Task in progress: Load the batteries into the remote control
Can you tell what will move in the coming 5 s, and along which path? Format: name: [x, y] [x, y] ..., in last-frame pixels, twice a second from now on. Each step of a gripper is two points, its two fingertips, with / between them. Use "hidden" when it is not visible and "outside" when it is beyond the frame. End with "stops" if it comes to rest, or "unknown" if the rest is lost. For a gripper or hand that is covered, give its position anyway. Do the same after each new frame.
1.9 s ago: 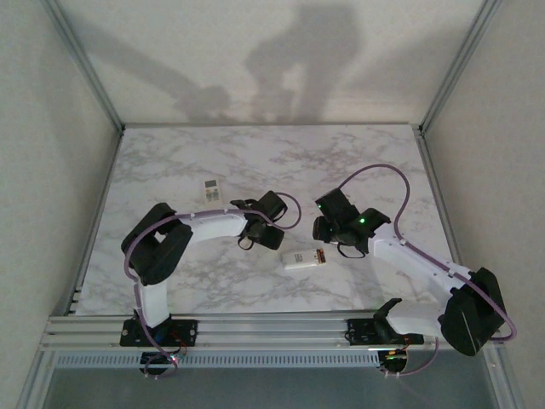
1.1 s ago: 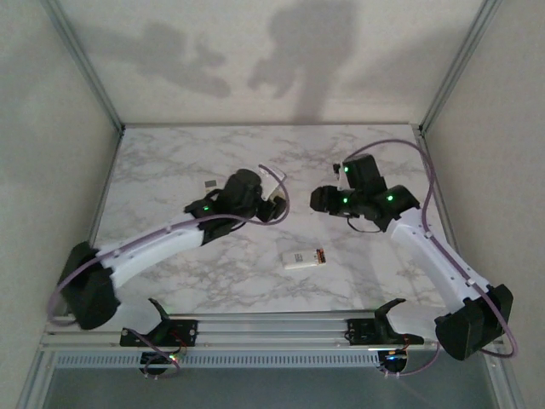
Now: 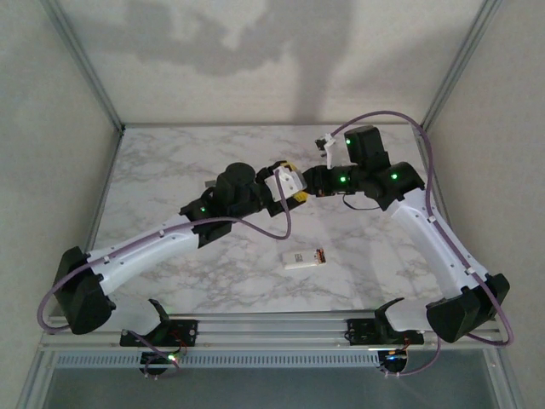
white remote with battery compartment: [304, 258] [304, 258] [304, 258] [304, 258] [304, 258] [294, 254] [277, 246] stops
small white battery cover: hidden [321, 177] [349, 181] [350, 184] [351, 187] [346, 192] [321, 216] [298, 243] hidden [299, 250] [299, 255]
robot's left gripper: [296, 170]/[306, 190] [292, 175]/[306, 210] [288, 236]/[297, 262] [296, 245]/[300, 265] [295, 249]/[298, 266] [277, 241]/[278, 257] [265, 207]/[270, 238] [251, 191]/[263, 224] stops
robot's right gripper: [298, 184]/[301, 184] [327, 174]/[328, 174] [353, 187]/[355, 187] [353, 189]/[355, 189] [354, 189]/[356, 189] [349, 191]/[351, 190] [324, 219]/[324, 218] [302, 236]/[302, 235] [299, 246]/[295, 238] [303, 251]/[304, 230] [301, 244]/[316, 225]

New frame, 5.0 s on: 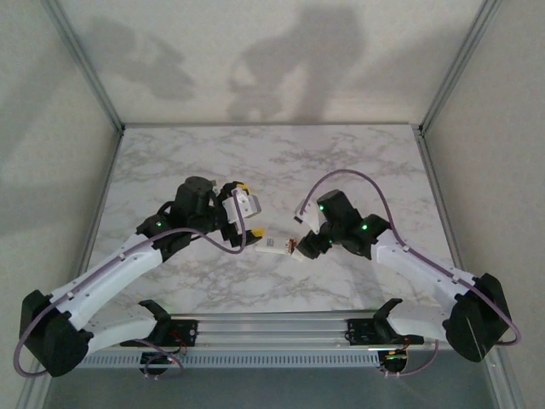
robot's right gripper: [301, 243]/[316, 224] [301, 265]/[310, 239] [298, 270]/[306, 245] [298, 264]/[306, 244] [297, 261]/[305, 243] [297, 258]/[304, 243] [299, 261]/[304, 245] [300, 257]/[304, 243] [295, 253]/[296, 238] stops

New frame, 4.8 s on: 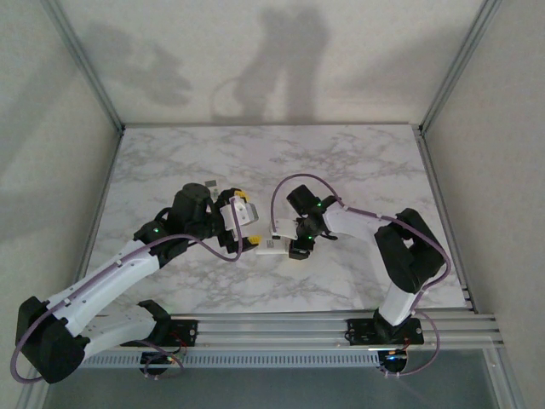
robot's left gripper: [248, 201]/[259, 234] [248, 201]/[259, 235] [248, 201]/[259, 234] [248, 201]/[259, 235] [248, 201]/[259, 235] [248, 202]/[258, 236] [234, 189]/[257, 212] [237, 248]/[257, 243] [253, 252]/[267, 249] stops
robot's right gripper: [292, 254]/[293, 238] [293, 253]/[293, 237] [293, 252]/[292, 235] [294, 254]/[292, 237] [292, 252]/[290, 235] [289, 254]/[286, 236] [286, 225]/[299, 211] [294, 241]/[307, 241] [292, 241]/[303, 241] [292, 240]/[299, 240] [291, 240]/[297, 240]

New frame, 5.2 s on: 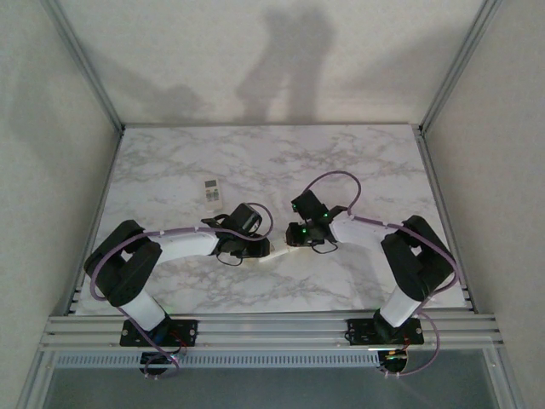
small white battery cover: [291, 244] [290, 246] [289, 248] [286, 252] [282, 256] stops
robot's left gripper: [255, 252]/[266, 251] [255, 251]/[265, 251] [254, 249]/[265, 249] [255, 236]/[267, 237] [257, 230]/[270, 231] [258, 230]/[270, 231] [258, 230]/[270, 231] [258, 230]/[270, 231] [253, 230]/[270, 230] [227, 207]/[248, 203] [200, 215]/[225, 207]
robot's right gripper: [290, 240]/[297, 240] [288, 242]/[295, 243] [289, 242]/[296, 243] [283, 246]/[292, 247] [293, 253]/[304, 257] [283, 252]/[291, 255] [285, 252]/[291, 252] [285, 251]/[293, 252] [289, 247]/[301, 251] [266, 246]/[291, 247] [267, 257]/[290, 248]

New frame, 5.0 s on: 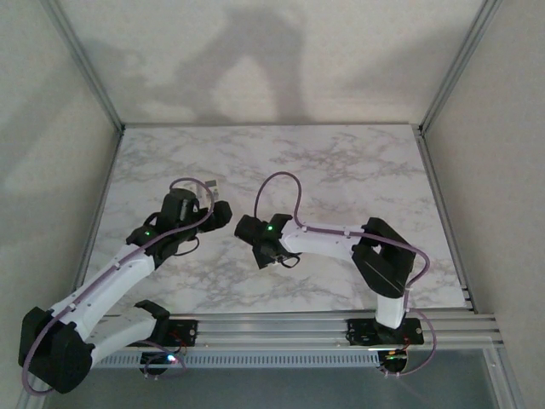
robot's left gripper: [200, 215]/[225, 208] [199, 218]/[225, 210] [198, 220]/[225, 212] [200, 222]/[226, 214] [200, 222]/[227, 215] [201, 223]/[227, 215] [201, 223]/[227, 215] [201, 223]/[227, 215] [202, 222]/[228, 215] [204, 222]/[230, 215] [226, 208]/[251, 207]
robot's right gripper: [267, 257]/[290, 248] [272, 260]/[290, 253] [273, 260]/[287, 254] [270, 258]/[285, 253] [274, 258]/[289, 254] [273, 258]/[289, 252] [273, 256]/[289, 250] [274, 257]/[289, 251] [274, 258]/[292, 252] [273, 255]/[294, 249] [275, 260]/[292, 271]

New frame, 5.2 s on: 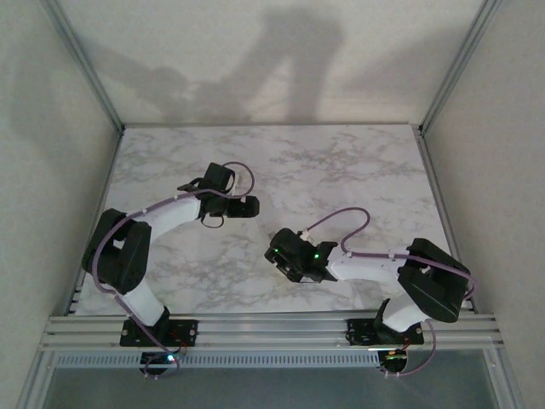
white remote with battery compartment: hidden [280, 249] [279, 247] [277, 245] [275, 243] [273, 241] [273, 241] [273, 241] [265, 238] [257, 235] hidden
small white battery cover: hidden hidden [284, 257] [283, 256] [283, 253] [283, 251] [283, 251] [283, 251] [272, 248] [261, 246] hidden
robot's left gripper: [229, 209]/[254, 208] [230, 211]/[255, 210] [243, 222]/[266, 224] [245, 222]/[264, 223] [251, 223]/[266, 225] [251, 223]/[272, 223] [218, 204]/[240, 194] [218, 214]/[237, 202] [233, 225]/[244, 216] [241, 219]/[243, 217] [231, 217]/[233, 214]
robot's right gripper: [271, 256]/[283, 267] [281, 257]/[289, 267] [283, 252]/[291, 260] [283, 250]/[291, 258] [282, 247]/[290, 252] [285, 235]/[305, 242] [264, 237]/[289, 227] [269, 246]/[281, 238] [251, 235]/[264, 231] [245, 236]/[261, 231] [243, 240]/[258, 222]

